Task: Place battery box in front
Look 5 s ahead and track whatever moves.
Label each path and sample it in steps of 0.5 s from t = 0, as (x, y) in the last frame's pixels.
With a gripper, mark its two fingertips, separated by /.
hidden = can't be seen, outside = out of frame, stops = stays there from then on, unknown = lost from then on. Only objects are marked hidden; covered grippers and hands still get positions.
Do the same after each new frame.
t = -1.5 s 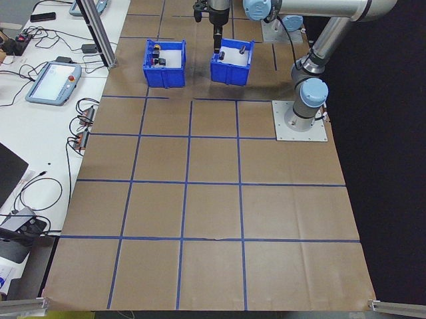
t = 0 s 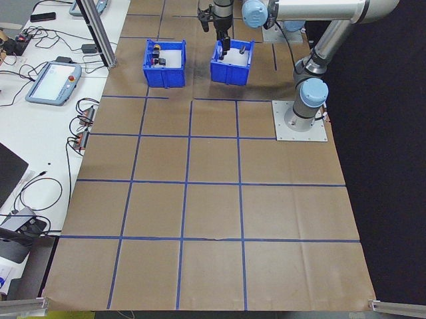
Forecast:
blue bin with several red and yellow button parts: (164, 64) (164, 64) (164, 64) (164, 64) (163, 63) (161, 61) (160, 59) (159, 44) (158, 22) (168, 18) (178, 15)
blue bin with two small dark parts: (232, 62) (232, 62) (232, 62) (232, 62) (232, 62) (232, 62) (232, 62) (232, 61) (232, 60) (214, 60) (195, 60)
left gripper: outside (178, 9)/(190, 16) (171, 30)/(187, 35) (168, 47)/(185, 50) (168, 50)/(182, 52) (170, 48)/(179, 50) (171, 46)/(176, 47) (171, 32)/(175, 33) (170, 11)/(174, 11) outside outside
right gripper: (226, 54)/(221, 47) (243, 51)/(228, 44) (248, 53)/(231, 48) (251, 56)/(234, 53) (250, 57)/(236, 55) (248, 59)/(239, 57) (246, 60)/(241, 59) (246, 60)/(242, 59) (246, 58)/(242, 58) (231, 57)/(228, 57) (217, 56)/(214, 55)

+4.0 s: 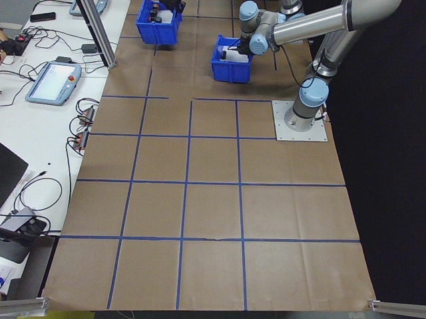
blue bin with several red and yellow button parts: (158, 22) (168, 18) (178, 15) (187, 11) (196, 7) (203, 6) (204, 10) (208, 14) (212, 19) (216, 24) (218, 28)
blue bin with two small dark parts: (232, 60) (214, 60) (195, 60) (184, 56) (175, 51) (169, 49) (169, 52) (170, 55) (170, 57) stops
left gripper: (170, 11)/(174, 11) outside outside outside outside outside outside outside outside (229, 10)/(231, 11) (232, 15)/(234, 16)
right gripper: (246, 58)/(242, 58) (231, 57)/(228, 57) (217, 56)/(214, 55) (206, 55)/(202, 54) (195, 53)/(191, 52) (187, 53)/(183, 53) (185, 58)/(182, 57) (192, 56)/(184, 54) (199, 54)/(185, 51) (206, 52)/(189, 47) (209, 52)/(202, 45)

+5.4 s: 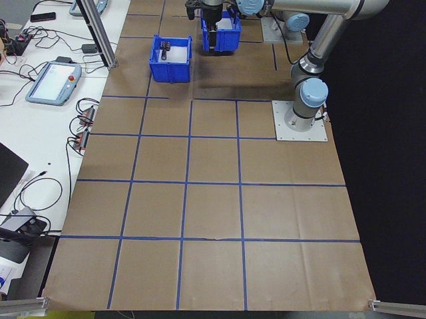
blue bin with several red and yellow button parts: (220, 31) (220, 40) (220, 47) (222, 51) (224, 53) stops
left gripper: (234, 19)/(236, 19) (234, 29)/(237, 29) (235, 37)/(238, 37) (238, 41)/(241, 41) (237, 40)/(243, 41) (235, 36)/(246, 38) (232, 33)/(249, 36) outside outside outside outside

